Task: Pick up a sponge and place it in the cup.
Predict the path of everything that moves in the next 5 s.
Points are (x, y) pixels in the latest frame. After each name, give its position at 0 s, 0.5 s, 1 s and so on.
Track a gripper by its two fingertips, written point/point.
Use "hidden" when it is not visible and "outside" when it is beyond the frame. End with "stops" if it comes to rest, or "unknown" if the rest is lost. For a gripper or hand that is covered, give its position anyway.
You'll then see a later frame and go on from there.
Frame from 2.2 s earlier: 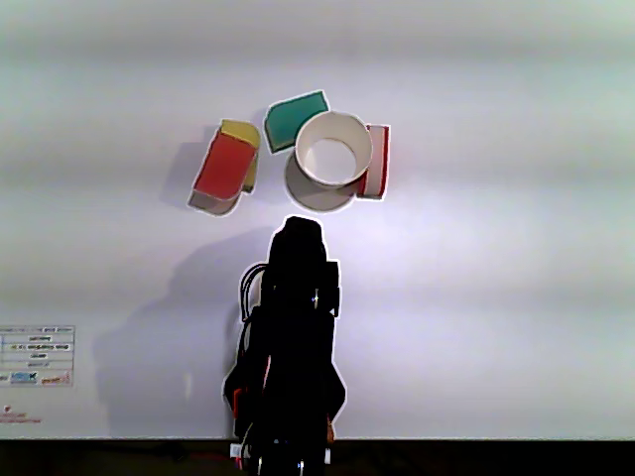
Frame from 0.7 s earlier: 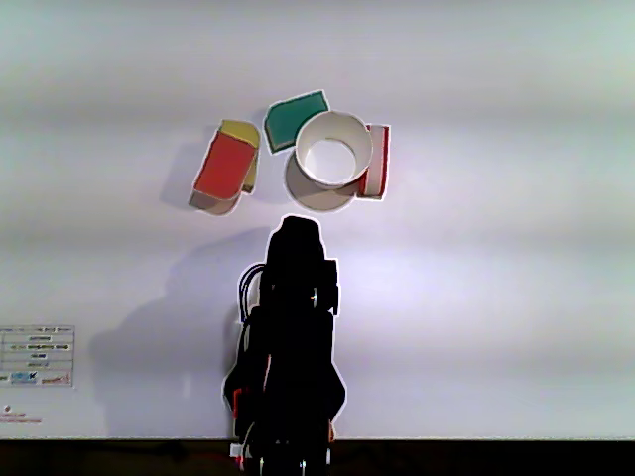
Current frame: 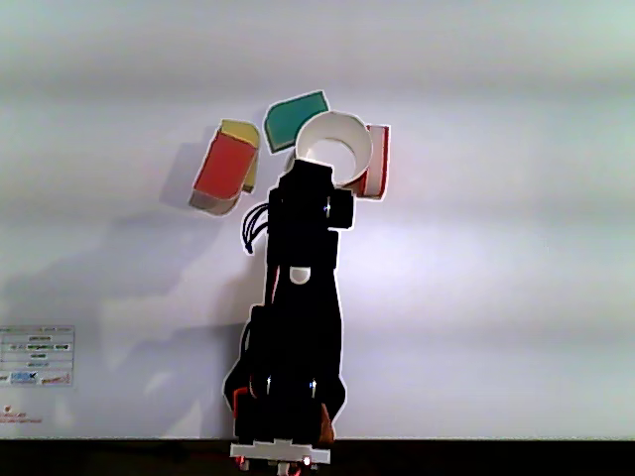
red and white sponge: (222, 172) (222, 172) (222, 172) (222, 172) (222, 172) (222, 172) (224, 163) hidden hidden hidden (363, 136)
yellow sponge: (236, 156) (236, 156) hidden (236, 156) hidden hidden hidden (244, 133) stops
black robot gripper: (300, 210)/(310, 210) (277, 180)/(290, 180) (236, 185)/(262, 180) (238, 197)/(273, 193) (236, 196)/(276, 192) (218, 183)/(262, 175) (212, 170)/(250, 162) (220, 167)/(250, 160) (261, 154)/(289, 152) (309, 138)/(337, 141) (344, 123)/(372, 130)

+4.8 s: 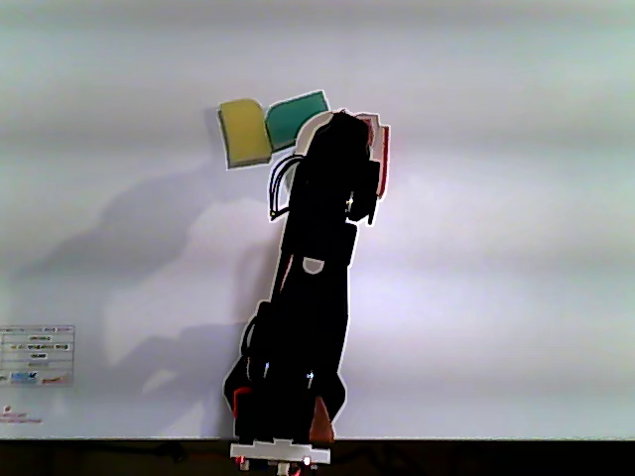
red and white sponge: (357, 142) (360, 135) (349, 141) (346, 144) hidden (332, 151) stops
black robot gripper: (338, 129)/(366, 135) (341, 122)/(369, 128) (329, 125)/(362, 131) (324, 123)/(363, 129) (326, 112)/(366, 118) (313, 162)/(335, 165) (294, 218)/(305, 218) (292, 229)/(302, 229) stops

